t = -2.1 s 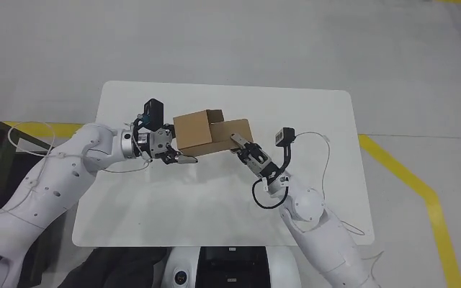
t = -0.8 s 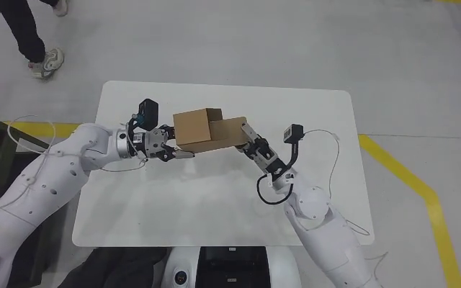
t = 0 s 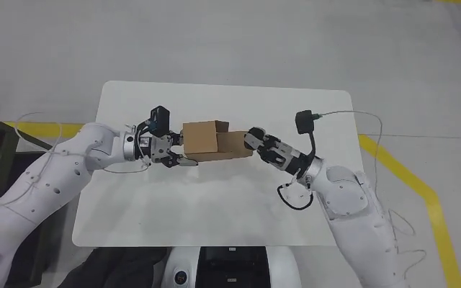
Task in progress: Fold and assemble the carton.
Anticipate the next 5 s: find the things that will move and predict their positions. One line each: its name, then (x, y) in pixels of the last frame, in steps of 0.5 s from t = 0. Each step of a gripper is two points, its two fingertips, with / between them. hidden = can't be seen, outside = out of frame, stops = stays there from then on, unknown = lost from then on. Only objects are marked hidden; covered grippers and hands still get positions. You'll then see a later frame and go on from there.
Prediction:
brown cardboard carton: (212, 142) (215, 150) (215, 158) (218, 164) (217, 164) (215, 163) (212, 160) (212, 159) (213, 158) stops
robot's left gripper: (196, 136)/(197, 165) (202, 143)/(201, 173) (205, 151)/(202, 181) (205, 154)/(201, 186) (205, 155)/(200, 186) (204, 153)/(199, 184) (204, 151)/(199, 182) stops
robot's right gripper: (244, 136)/(245, 136) (225, 150)/(225, 150) (215, 162)/(215, 162) (207, 165)/(207, 165) (200, 166)/(200, 166) (203, 160)/(204, 160) (194, 164)/(194, 164) (201, 159)/(201, 159) (212, 159)/(212, 159) (232, 150)/(232, 150) (228, 155)/(228, 157)

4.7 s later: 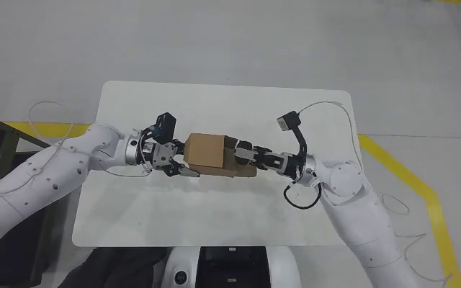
brown cardboard carton: (216, 156) (216, 159) (218, 161) (222, 160) (227, 163) (225, 167) (224, 171) stops
robot's left gripper: (202, 147)/(199, 177) (202, 149)/(198, 179) (204, 150)/(200, 180) (197, 138)/(193, 179) (184, 124)/(182, 168) (190, 119)/(189, 161) (195, 121)/(194, 162) (199, 123)/(198, 164) (202, 124)/(200, 165) (189, 126)/(189, 166) (199, 130)/(198, 171)
robot's right gripper: (235, 151)/(234, 151) (222, 158)/(222, 160) (210, 161)/(211, 164) (217, 156)/(217, 156) (219, 161)/(219, 161) (216, 167)/(216, 167) (212, 168)/(212, 169) (207, 168)/(207, 171) (203, 169)/(203, 170) (210, 166)/(210, 166) (205, 169)/(204, 169)

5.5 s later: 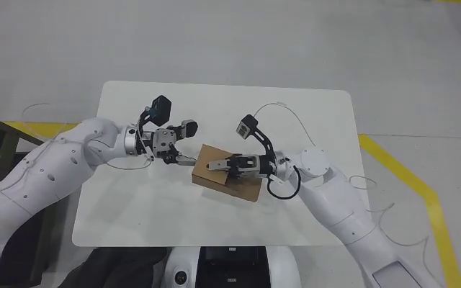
brown cardboard carton: (225, 174) (232, 174) (232, 171) (227, 170) (225, 168) (223, 161) (220, 152) (220, 151) (223, 156) stops
robot's left gripper: (197, 126)/(197, 167) (195, 131)/(193, 174) (205, 139)/(199, 186) (208, 144)/(199, 192) (212, 150)/(204, 190) (209, 147)/(204, 180) (204, 140)/(201, 172) (204, 139)/(200, 172) (209, 144)/(204, 177) stops
robot's right gripper: (207, 167)/(207, 167) (215, 167)/(215, 168) (213, 167)/(212, 167) (209, 166)/(209, 166) (207, 165)/(206, 165) (219, 146)/(211, 162) (236, 141)/(229, 155) (230, 149)/(230, 149) (216, 153)/(216, 153) (207, 156)/(207, 156) (209, 155)/(209, 155)

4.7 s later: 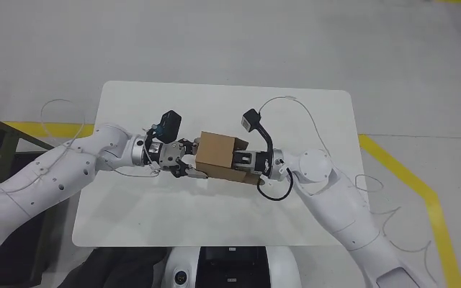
brown cardboard carton: (225, 158) (225, 157) (224, 158) (223, 157) (223, 157) (214, 143) (208, 133) (211, 136) (213, 138) (214, 140) (216, 142)
robot's left gripper: (212, 146)/(207, 179) (210, 144)/(205, 177) (210, 144)/(205, 177) (209, 144)/(205, 177) (209, 143)/(205, 176) (204, 136)/(201, 168) (187, 120)/(187, 149) (192, 125)/(192, 155) (199, 130)/(197, 161) stops
robot's right gripper: (205, 157)/(205, 157) (211, 155)/(212, 155) (200, 158)/(200, 158) (211, 154)/(211, 154) (203, 158)/(203, 158) (221, 149)/(221, 150) (237, 144)/(237, 146) (226, 146)/(226, 146) (218, 145)/(218, 145) (227, 141)/(227, 141) (245, 122)/(245, 122)

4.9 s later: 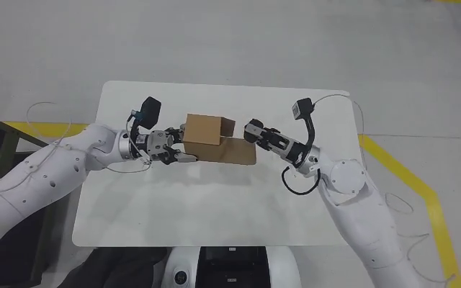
brown cardboard carton: (215, 140) (218, 144) (218, 145) (217, 143) (214, 136) (207, 130) (205, 132) (204, 136) (204, 139) (206, 142) (209, 144)
robot's left gripper: (199, 131)/(197, 161) (202, 135)/(200, 166) (202, 133)/(200, 162) (204, 134)/(201, 164) (199, 129)/(198, 157) (191, 119)/(191, 148) (191, 124)/(189, 154) (189, 128)/(188, 158) (195, 133)/(193, 163) (197, 133)/(195, 162) (199, 134)/(198, 164)
robot's right gripper: (245, 126)/(245, 127) (240, 116)/(240, 116) (226, 132)/(226, 132) (214, 137)/(214, 137) (243, 124)/(243, 125) (253, 136)/(253, 137) (243, 142)/(242, 144) (239, 147)/(237, 151) (235, 146)/(233, 151) (232, 145)/(231, 149) (231, 144)/(231, 149)

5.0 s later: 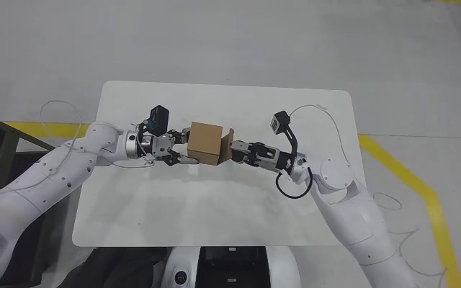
robot's left gripper: (199, 134)/(198, 164) (200, 135)/(199, 164) (201, 135)/(200, 165) (201, 135)/(201, 165) (202, 136)/(202, 165) (201, 135)/(202, 164) (200, 133)/(206, 158) (205, 139)/(210, 164) (193, 128)/(200, 166) (169, 108)/(181, 148) (137, 91)/(153, 132)
robot's right gripper: (231, 144)/(231, 149) (230, 144)/(231, 147) (228, 144)/(229, 145) (227, 142)/(228, 145) (220, 142)/(222, 145) (237, 132)/(238, 139) (266, 131)/(258, 133) (274, 132)/(264, 134) (274, 133)/(265, 134) (274, 130)/(279, 129) (288, 119)/(309, 112)

